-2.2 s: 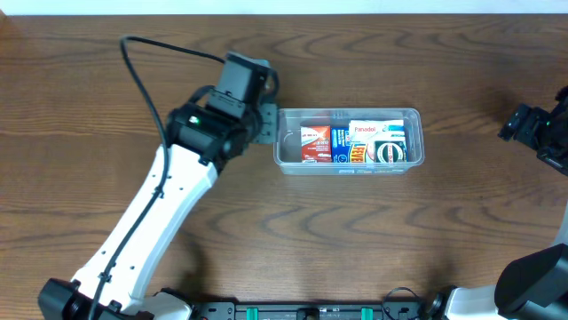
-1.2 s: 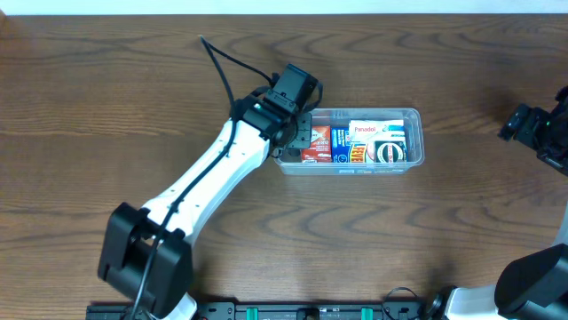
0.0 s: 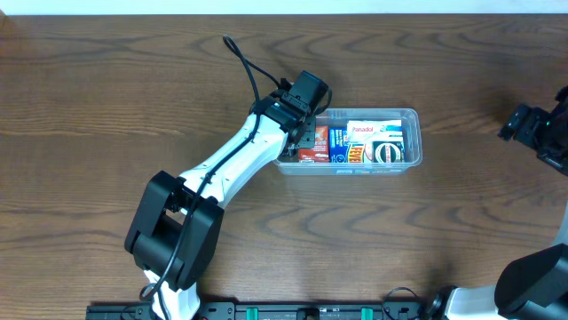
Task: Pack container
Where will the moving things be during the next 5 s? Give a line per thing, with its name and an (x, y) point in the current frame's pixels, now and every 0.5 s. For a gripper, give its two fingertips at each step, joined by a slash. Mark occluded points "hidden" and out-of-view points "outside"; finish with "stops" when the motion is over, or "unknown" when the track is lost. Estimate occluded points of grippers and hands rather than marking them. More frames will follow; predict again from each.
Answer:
robot's left gripper: (283, 132)/(303, 134) (283, 121)/(304, 123) (186, 81)/(241, 80) (124, 99)/(187, 90) stops
robot's right gripper: (507, 135)/(552, 161) (507, 135)/(552, 161) (507, 135)/(552, 161) (507, 135)/(552, 161) (507, 135)/(552, 161) (507, 133)/(553, 159) (451, 126)/(512, 133) (487, 213)/(554, 211) (452, 195)/(506, 195) (438, 170)/(489, 168) (418, 171)/(470, 165)

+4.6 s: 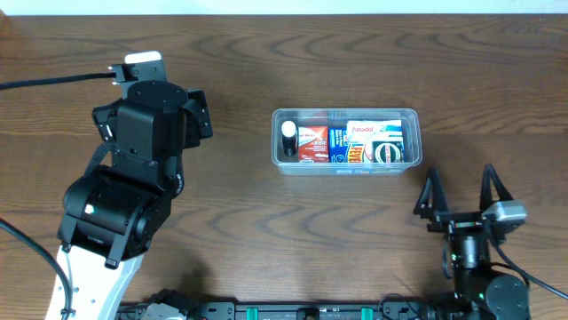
robot's left gripper: (124, 99)/(187, 91) (124, 99)/(187, 91) (124, 99)/(187, 91) (124, 99)/(187, 91) (124, 99)/(187, 91) (125, 99)/(187, 91) (133, 171)/(189, 165) (146, 185)/(194, 176) (149, 179)/(195, 172) (152, 182)/(197, 176) (158, 180)/(205, 180)
robot's right gripper: (434, 169)/(485, 166) (413, 173)/(466, 165) (402, 181)/(452, 170) (399, 185)/(447, 174) stops

